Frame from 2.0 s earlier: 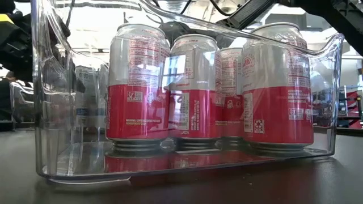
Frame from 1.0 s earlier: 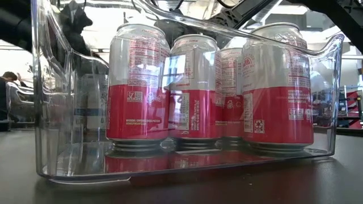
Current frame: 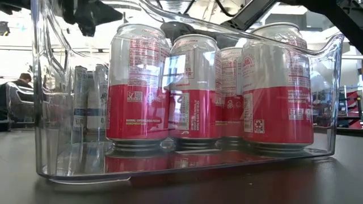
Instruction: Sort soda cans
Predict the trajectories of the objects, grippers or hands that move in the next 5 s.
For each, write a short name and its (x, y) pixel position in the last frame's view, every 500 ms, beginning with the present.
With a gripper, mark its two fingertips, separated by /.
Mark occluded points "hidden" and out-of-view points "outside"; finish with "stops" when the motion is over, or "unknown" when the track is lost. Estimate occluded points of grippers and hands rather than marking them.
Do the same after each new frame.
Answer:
clear bin of blue and white cans: (98, 103) (98, 103) (98, 103) (98, 103) (95, 103) (85, 103) stops
left gripper: (122, 16)/(119, 15) (112, 6)/(109, 5) (112, 6)/(109, 5) (112, 6)/(109, 5) (112, 6)/(109, 5) (112, 6)/(109, 5) (111, 7)/(109, 6) (111, 8)/(108, 7) (108, 9)/(105, 8) (98, 15)/(95, 13) outside
right gripper: (153, 102)/(156, 102) (153, 109)/(156, 109) (150, 116)/(153, 116) (147, 119)/(150, 119) (143, 120)/(146, 120) (135, 120)/(138, 120) (144, 114)/(147, 114) (157, 92)/(160, 92) (189, 74)/(192, 74) (251, 84)/(254, 84) (292, 112)/(294, 112)

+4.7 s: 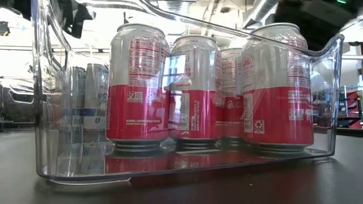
clear bin of pink and silver cans: (183, 97) (180, 97) (161, 97) (113, 97) (61, 96) (37, 99) stops
right gripper: (281, 93)/(284, 93) (299, 125)/(302, 124) (290, 146)/(293, 144) (226, 146)/(229, 143) (158, 144)/(161, 142) (101, 137)/(103, 134) (112, 142)/(115, 140) (92, 146)/(95, 144) (72, 151)/(75, 148) (59, 153)/(61, 150) (65, 150)/(66, 147)

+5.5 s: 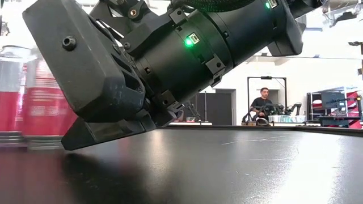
right gripper: (64, 149)/(66, 146) (54, 127)/(54, 123) (43, 105)/(43, 100) (43, 98)/(42, 93) (52, 101)/(51, 96) (61, 102)/(60, 97) (63, 103)/(62, 98) (63, 105)/(62, 101) (60, 107)/(59, 103) (60, 106)/(59, 102) (69, 112)/(68, 108)

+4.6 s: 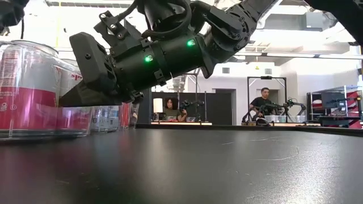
clear bin of pink and silver cans: (26, 95) (27, 96) (27, 96) (29, 97) (31, 97) (32, 97) (33, 97) (34, 98) (37, 98) (40, 99) (42, 99)
right gripper: (60, 106)/(59, 101) (72, 113)/(71, 109) (80, 119)/(79, 115) (72, 113)/(71, 109) (49, 96)/(47, 91) (25, 79)/(23, 74) (7, 98)/(6, 92) (1, 113)/(0, 107) (14, 128)/(12, 123) (28, 138)/(26, 133) (37, 140)/(35, 136)

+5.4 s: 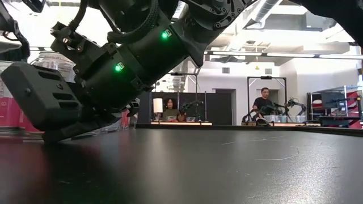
left gripper: outside outside outside outside outside outside outside outside (61, 1)/(58, 0) (69, 3)/(66, 2) (60, 9)/(58, 7)

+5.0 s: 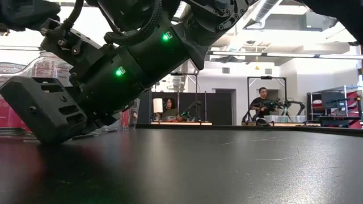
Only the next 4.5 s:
left gripper: (60, 9)/(58, 7) (62, 15)/(60, 13) (64, 22)/(62, 19) (65, 26)/(64, 23) stops
right gripper: (47, 141)/(47, 137) outside outside (193, 13)/(194, 9) (231, 45)/(232, 42) (257, 64)/(258, 61) (266, 62)/(267, 59) (277, 58)/(279, 56) (282, 56)/(283, 53) (283, 56)/(284, 53)

